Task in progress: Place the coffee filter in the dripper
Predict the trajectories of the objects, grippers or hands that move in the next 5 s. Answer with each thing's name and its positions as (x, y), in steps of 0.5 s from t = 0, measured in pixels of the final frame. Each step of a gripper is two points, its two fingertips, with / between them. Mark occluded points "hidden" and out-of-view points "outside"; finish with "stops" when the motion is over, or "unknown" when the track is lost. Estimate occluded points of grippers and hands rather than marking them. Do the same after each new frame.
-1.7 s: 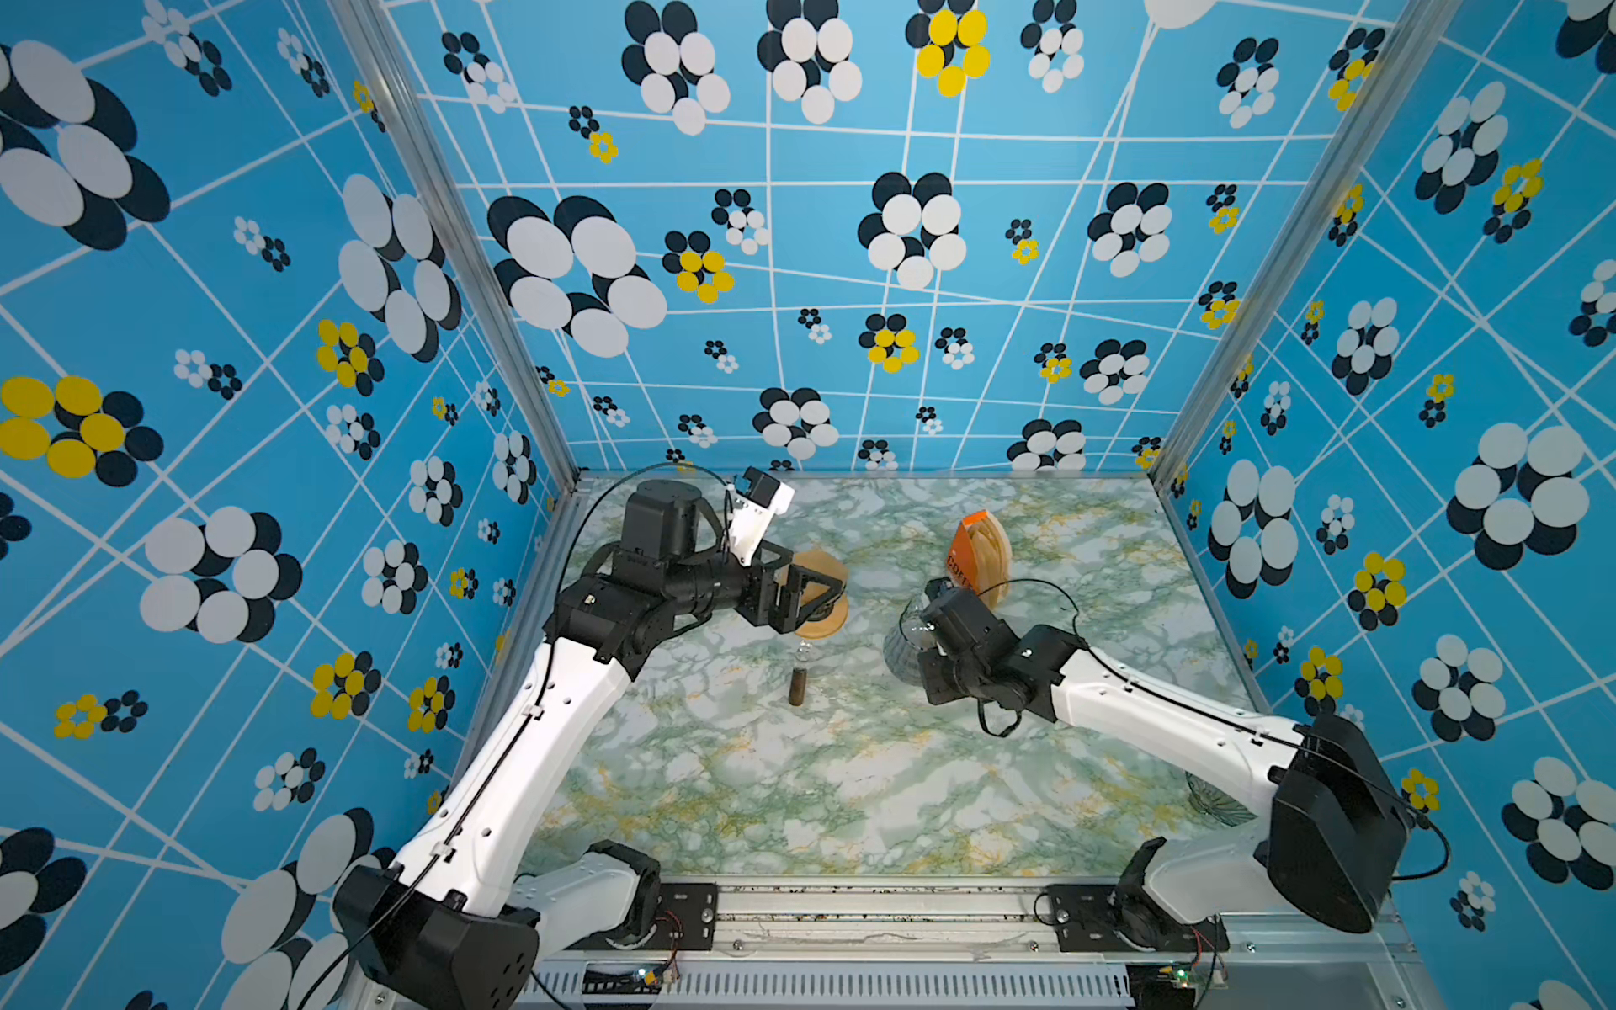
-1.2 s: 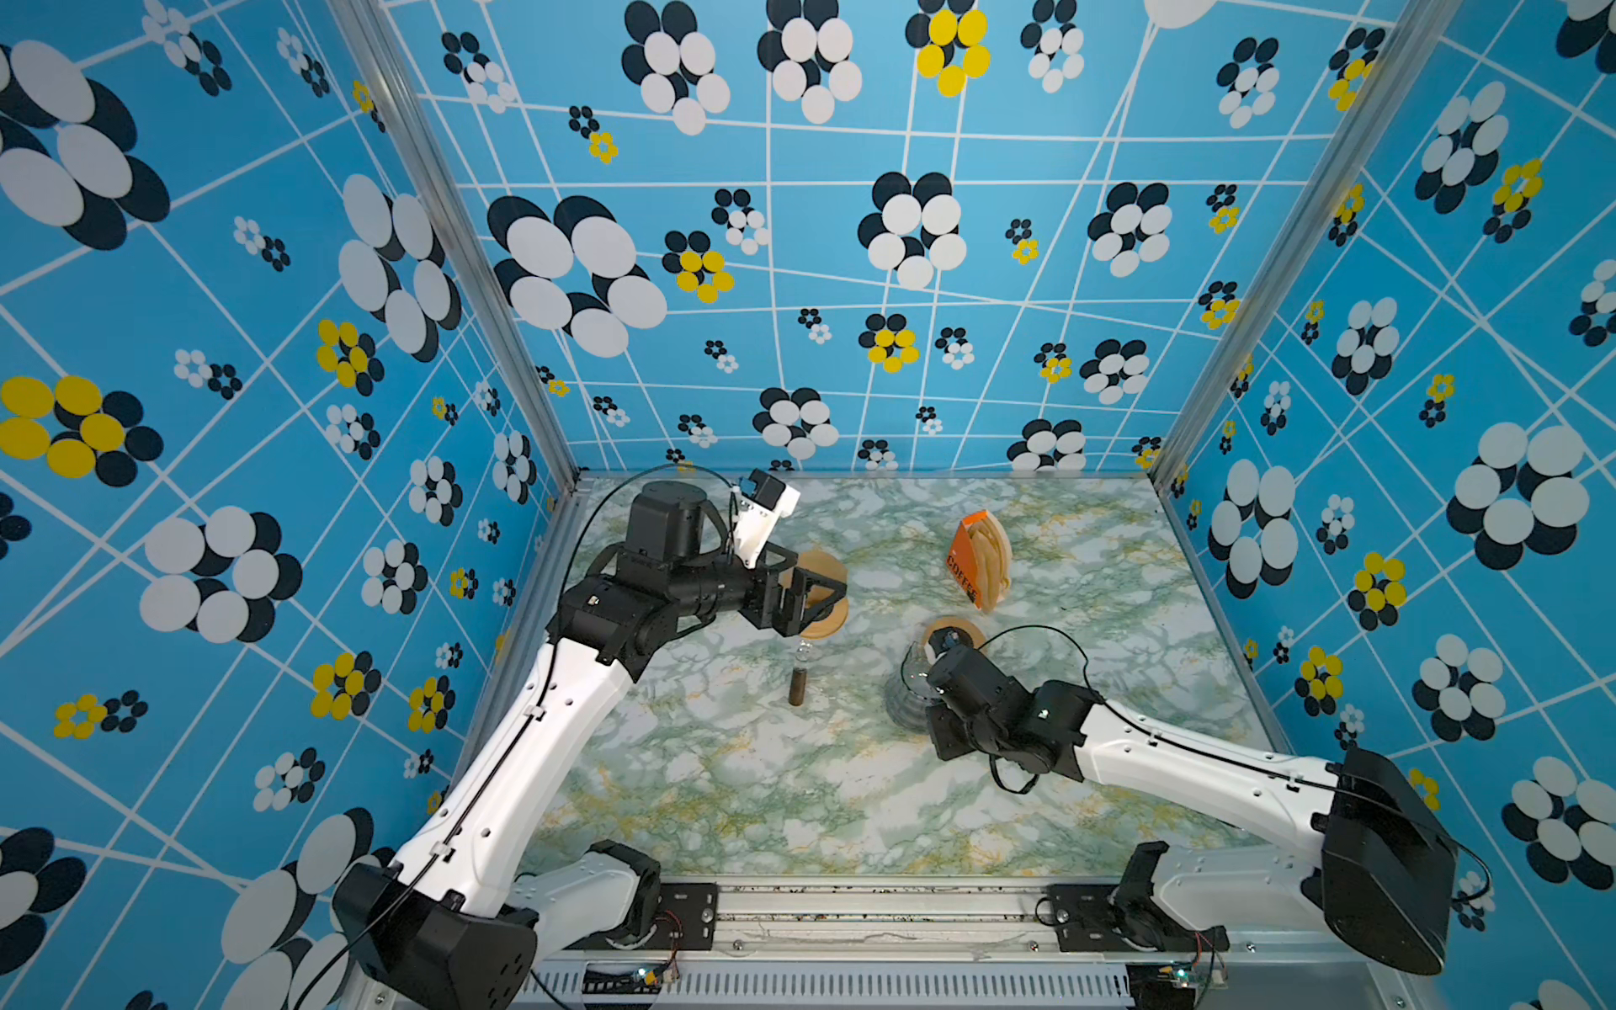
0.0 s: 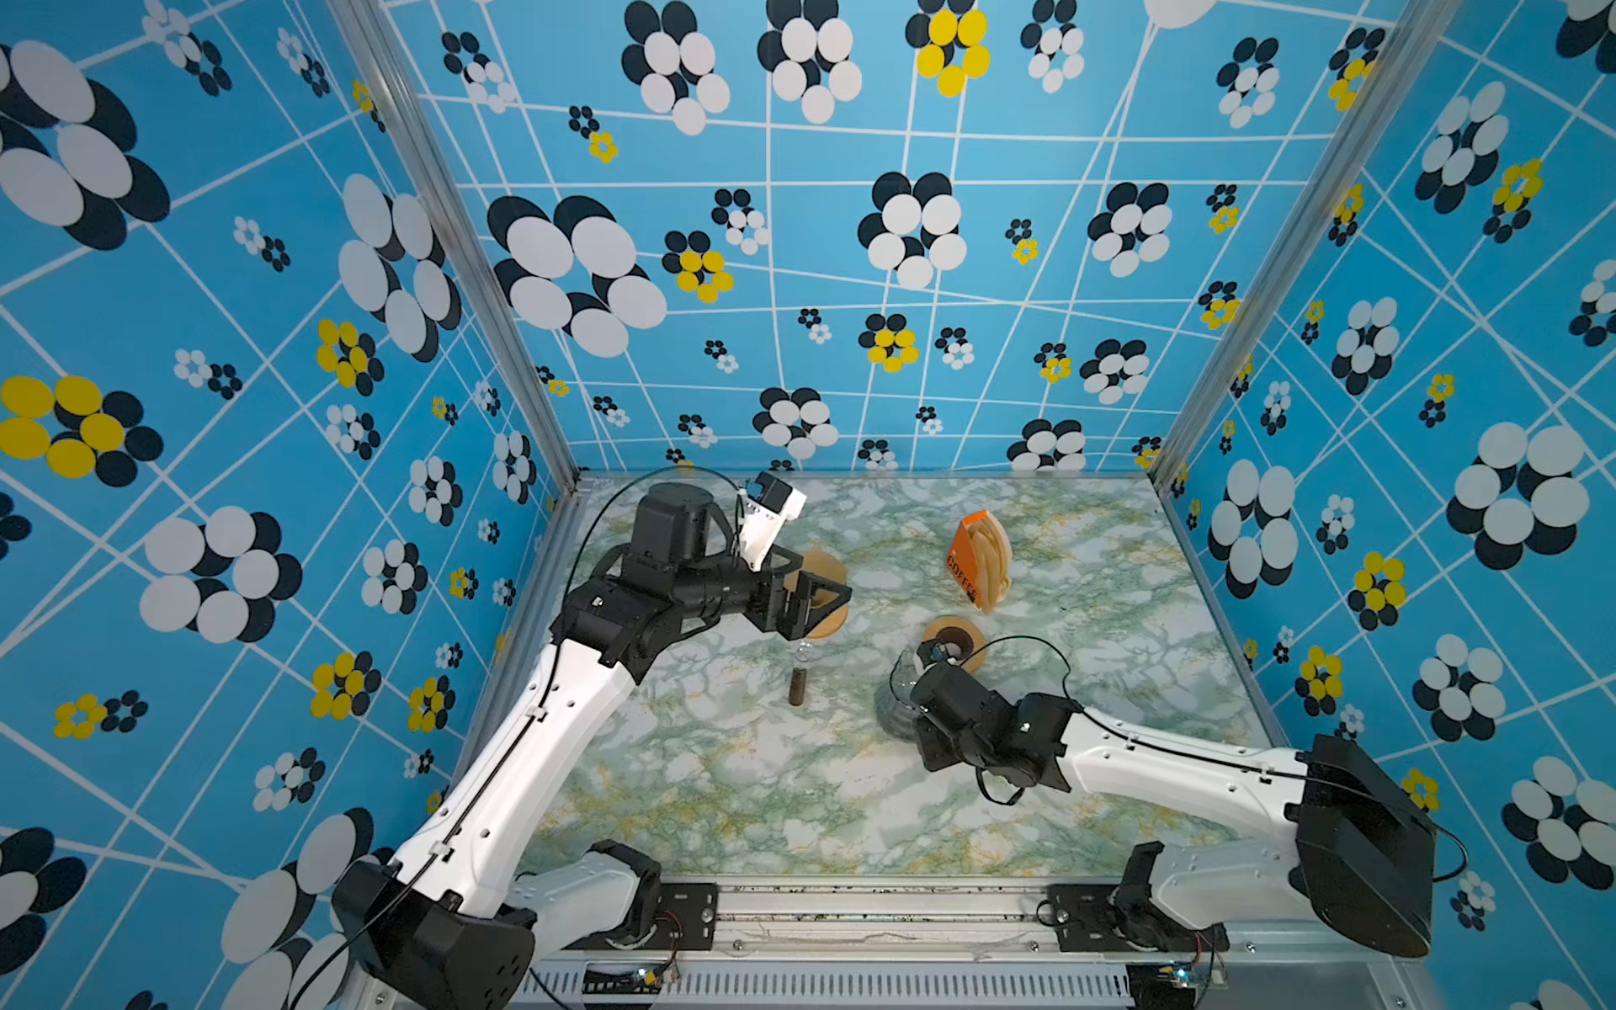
robot's left gripper: (803, 562)/(849, 593) (804, 562)/(850, 594) (809, 564)/(854, 597) (811, 565)/(856, 599) (811, 565)/(856, 599) (809, 565)/(855, 599) (809, 565)/(855, 599) (809, 566)/(855, 599) (811, 566)/(856, 600) (827, 578)/(873, 615) (847, 655)/(900, 687)
robot's right gripper: (922, 727)/(933, 723) (909, 717)/(939, 709) (945, 662)/(976, 667) (971, 663)/(993, 681) (971, 655)/(989, 677) (968, 645)/(982, 666) (965, 639)/(973, 654) (967, 636)/(971, 644) (976, 632)/(980, 637) (995, 624)/(999, 628) (995, 627)/(998, 630)

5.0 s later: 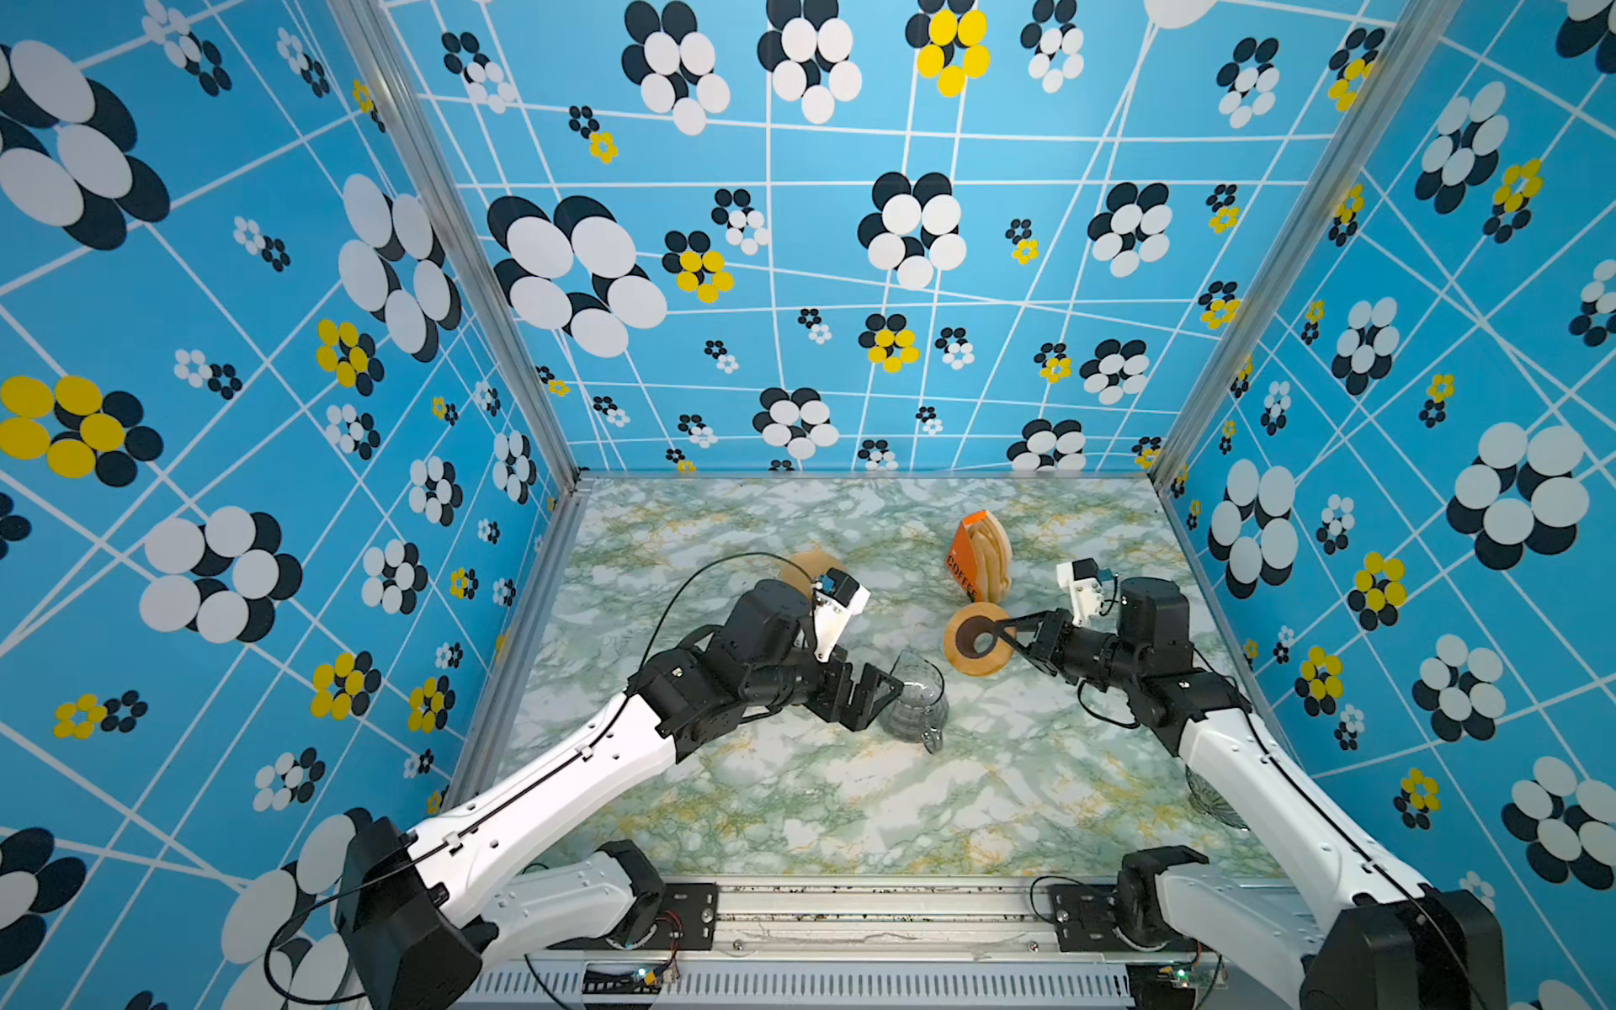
wooden ring holder: (977, 639) (948, 649) (928, 661) (920, 669) stops
robot's right gripper: (995, 627)/(998, 630) (969, 630)/(971, 634) (944, 651)/(946, 655) (936, 654)/(938, 659) (934, 656)/(936, 661) (933, 659)/(937, 667) (934, 662)/(941, 674) (937, 663)/(944, 675) (945, 672)/(954, 685) (953, 667)/(967, 680) (996, 667)/(1021, 677)

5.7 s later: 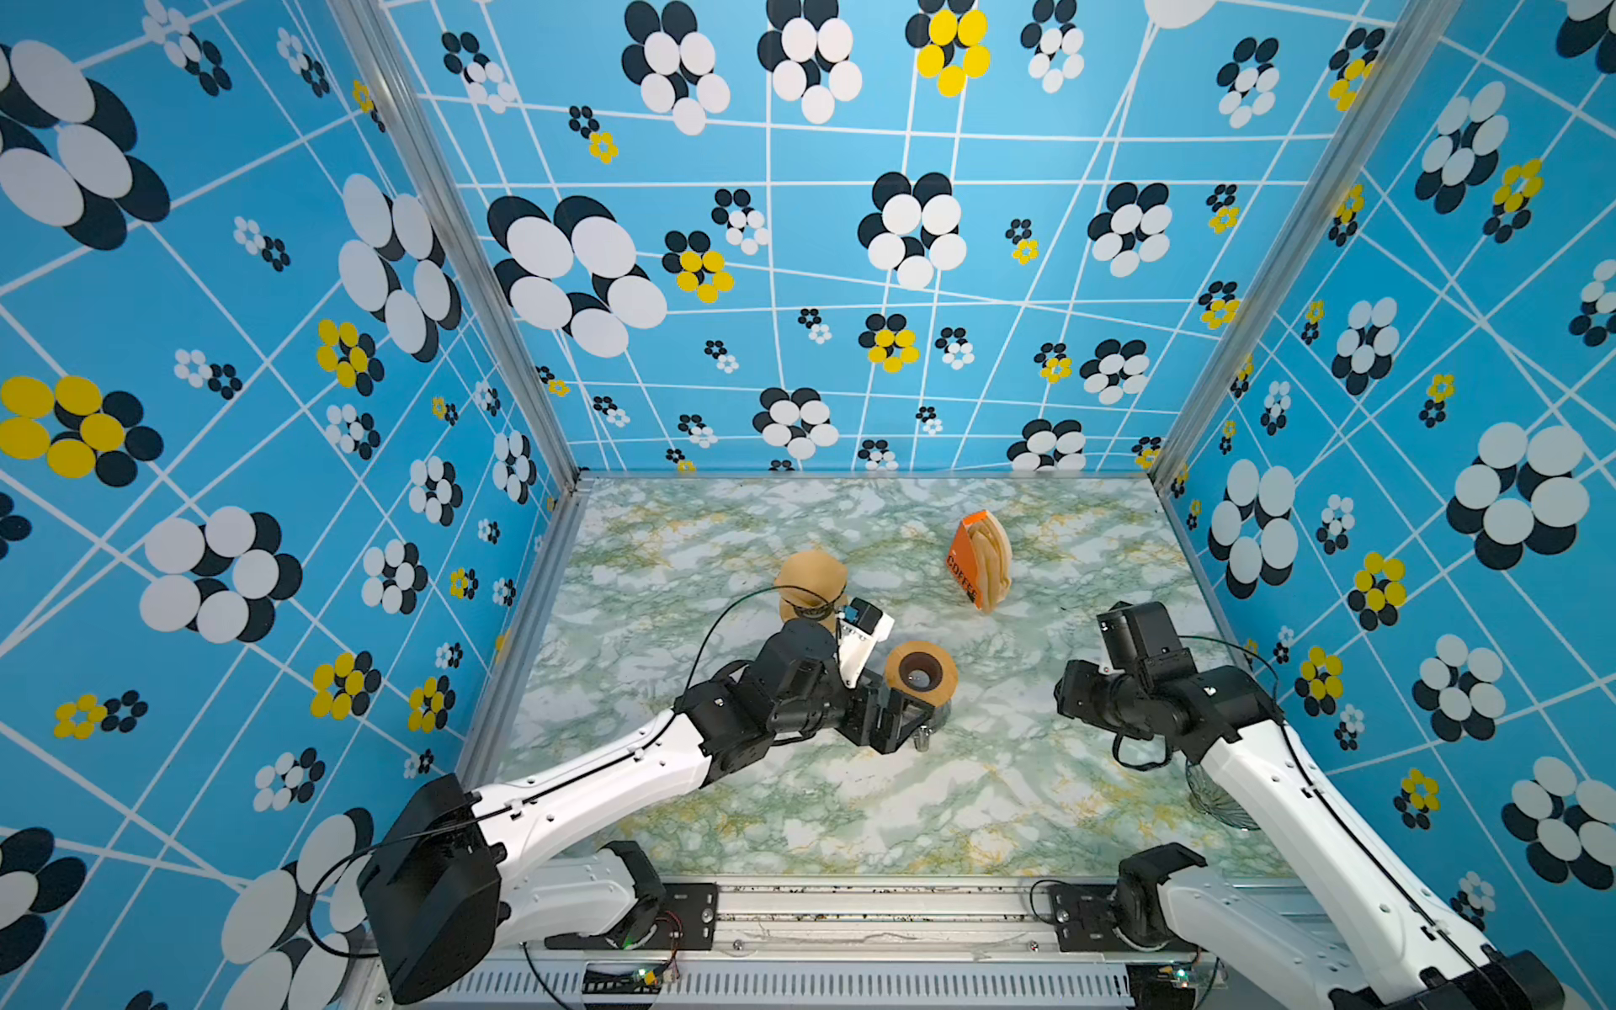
ribbed glass dripper: (1225, 788) (1225, 788) (1225, 788) (1225, 788) (1225, 788) (1225, 788) (1224, 787) (1222, 784) (1219, 780) (1214, 775) (1202, 761)
robot's left gripper: (883, 681)/(932, 711) (896, 674)/(943, 706) (902, 672)/(946, 705) (907, 675)/(949, 710) (914, 681)/(954, 715) stops
robot's right gripper: (1057, 691)/(1095, 704) (1105, 700)/(1148, 716) (1144, 711)/(1185, 729) (1179, 721)/(1219, 750) (1180, 735)/(1222, 771) (1178, 739)/(1213, 769) (1178, 742)/(1206, 766) (1179, 744)/(1200, 763) (1178, 745)/(1197, 762) (1173, 748)/(1190, 763) (1162, 738)/(1176, 748)

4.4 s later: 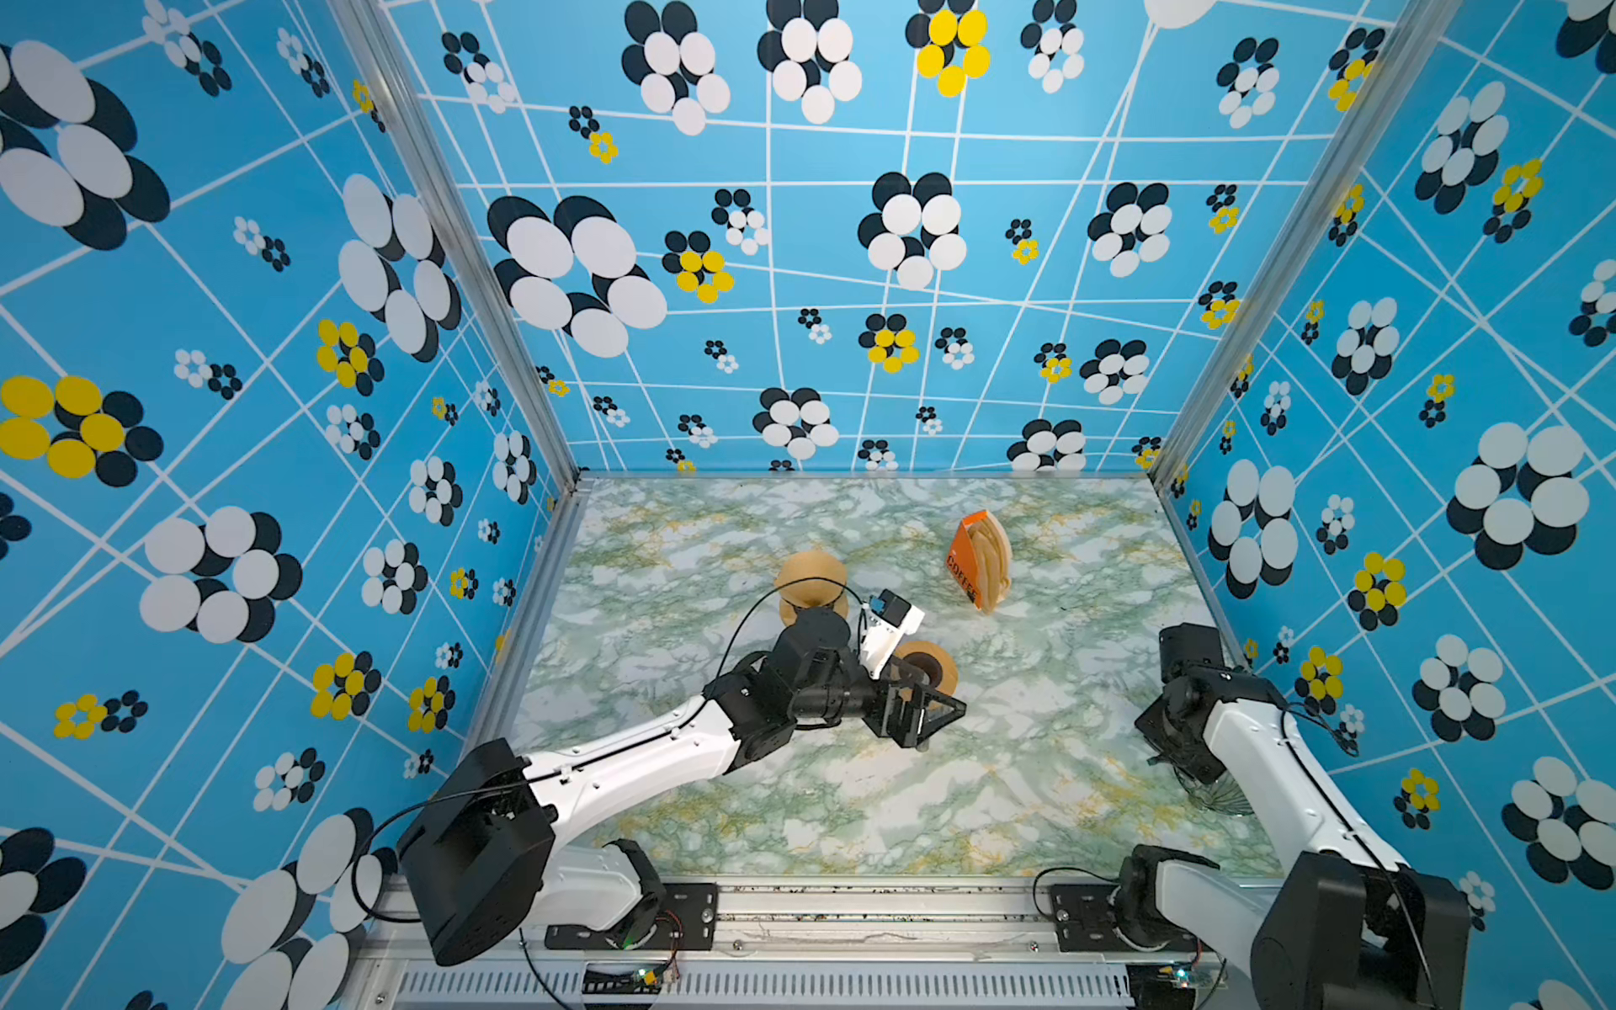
ribbed glass dripper: (1217, 778) (1204, 763) (1164, 731) (1107, 689) (1086, 677) (1086, 676) (1086, 675) (1084, 673) (1080, 672) (1078, 673) (1068, 664)
robot's right gripper: (1173, 748)/(1191, 763) (1166, 741)/(1181, 752) (1128, 712)/(1140, 718) (1050, 682)/(1063, 683) (1031, 681)/(1060, 681) (1064, 642)/(1112, 658) (1104, 676)/(1139, 709) (1088, 682)/(1102, 702) (1085, 685)/(1094, 699) stops

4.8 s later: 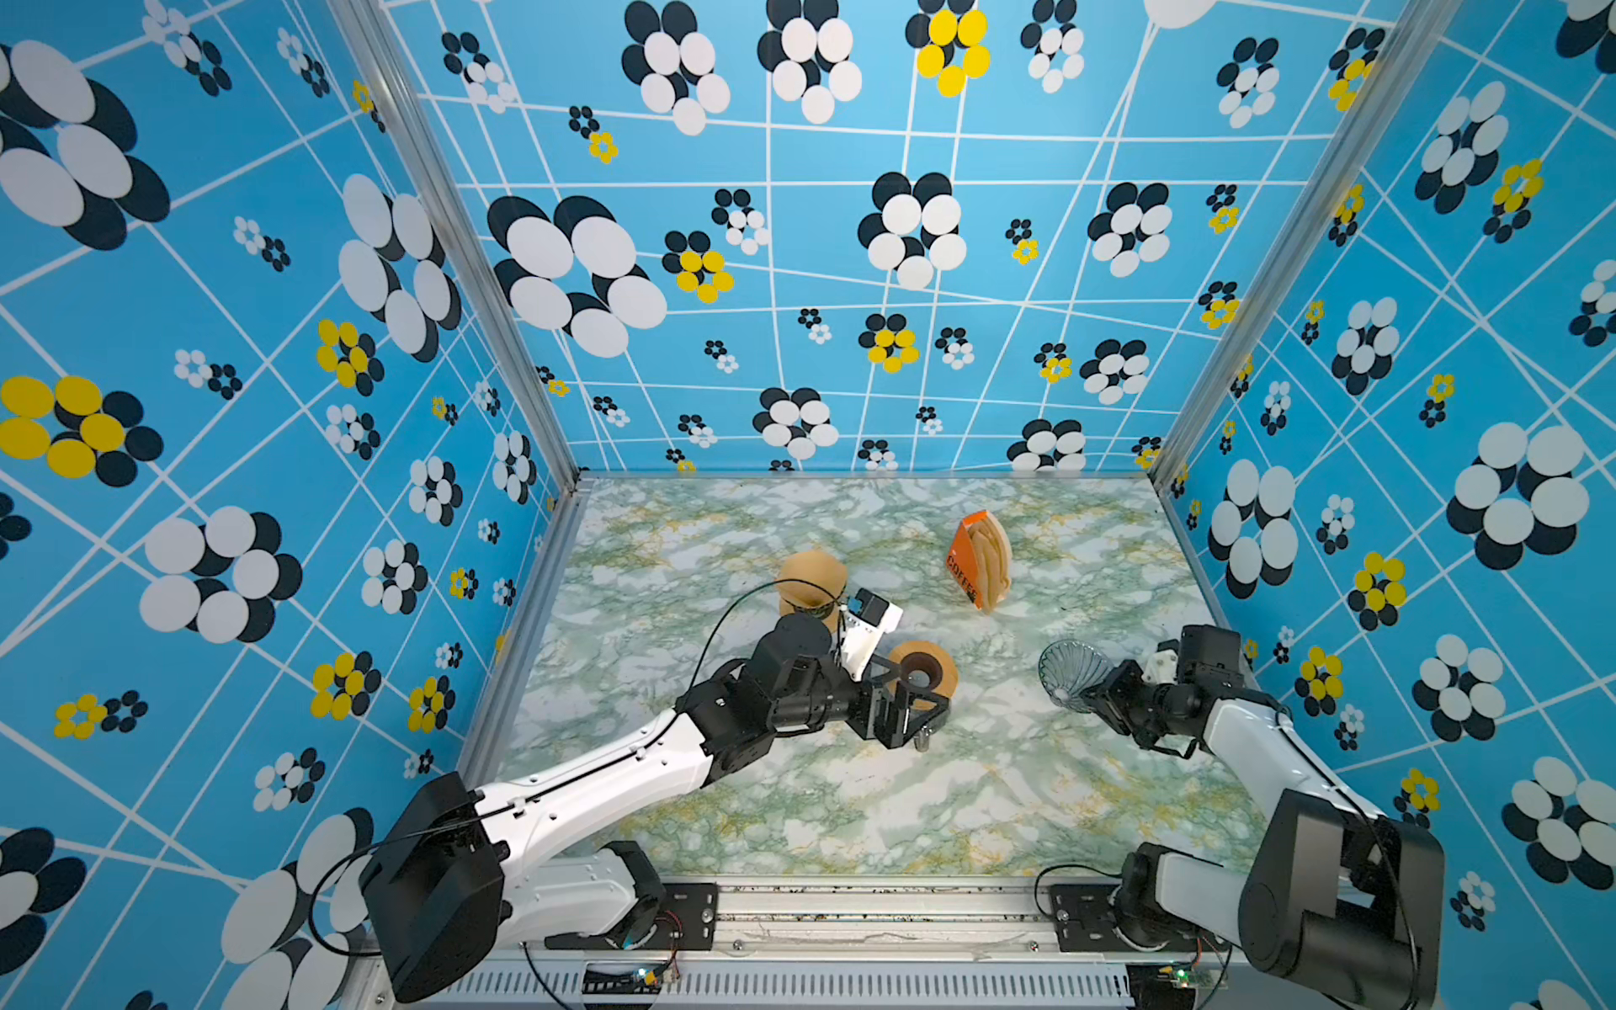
ribbed glass dripper: (1078, 674) (1054, 649) (1029, 623) (989, 616) (949, 630) (934, 640) (926, 643) stops
robot's left gripper: (901, 670)/(946, 703) (880, 671)/(929, 700) (844, 650)/(897, 674) (816, 640)/(868, 675) (800, 651)/(849, 693) stops
robot's right gripper: (1081, 693)/(1087, 701) (1081, 680)/(1084, 684) (1045, 630)/(1050, 633) (993, 629)/(998, 632) (964, 638)/(969, 640) (952, 646)/(956, 647) (944, 653)/(948, 654) stops

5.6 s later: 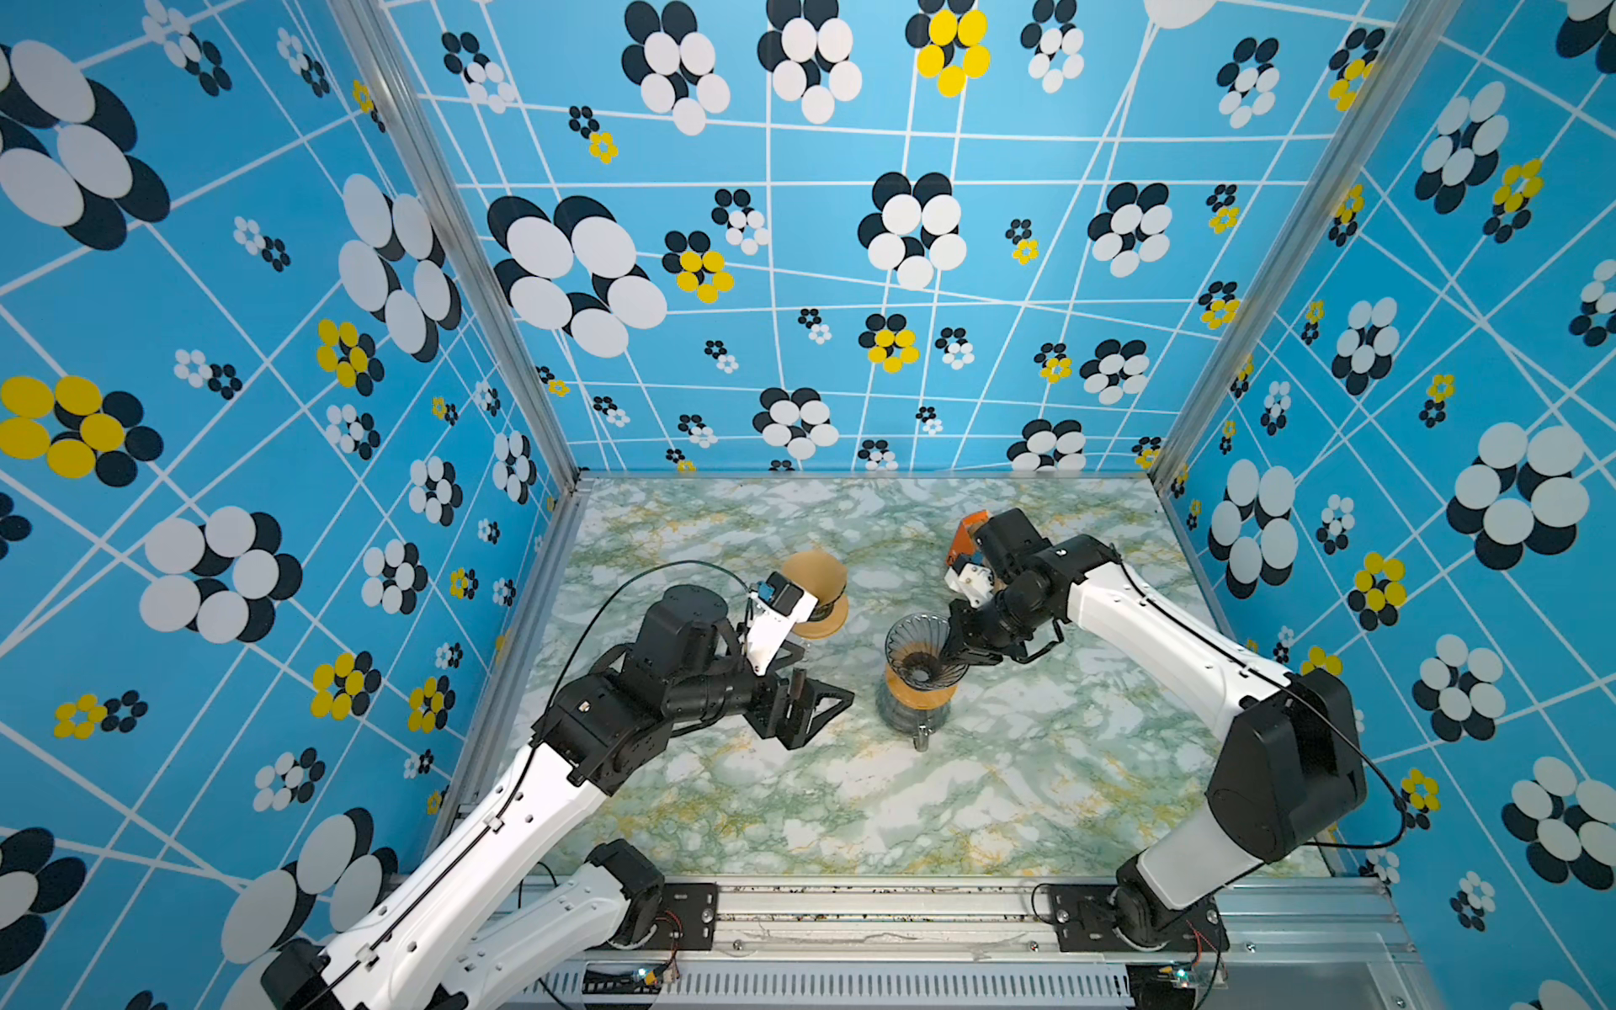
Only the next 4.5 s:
robot's left gripper: (804, 654)/(851, 697) (805, 654)/(851, 698) (805, 654)/(851, 698) (806, 655)/(852, 698) (806, 655)/(852, 698) (806, 655)/(852, 699) (806, 655)/(852, 699) (809, 650)/(855, 693) (837, 609)/(886, 647) (859, 586)/(905, 624)
robot's right gripper: (941, 661)/(945, 662) (940, 663)/(946, 664) (940, 663)/(947, 665) (941, 663)/(949, 664) (940, 656)/(947, 658) (940, 656)/(947, 658) (937, 654)/(951, 657) (945, 643)/(972, 648) (966, 607)/(1022, 612) (983, 569)/(1027, 570)

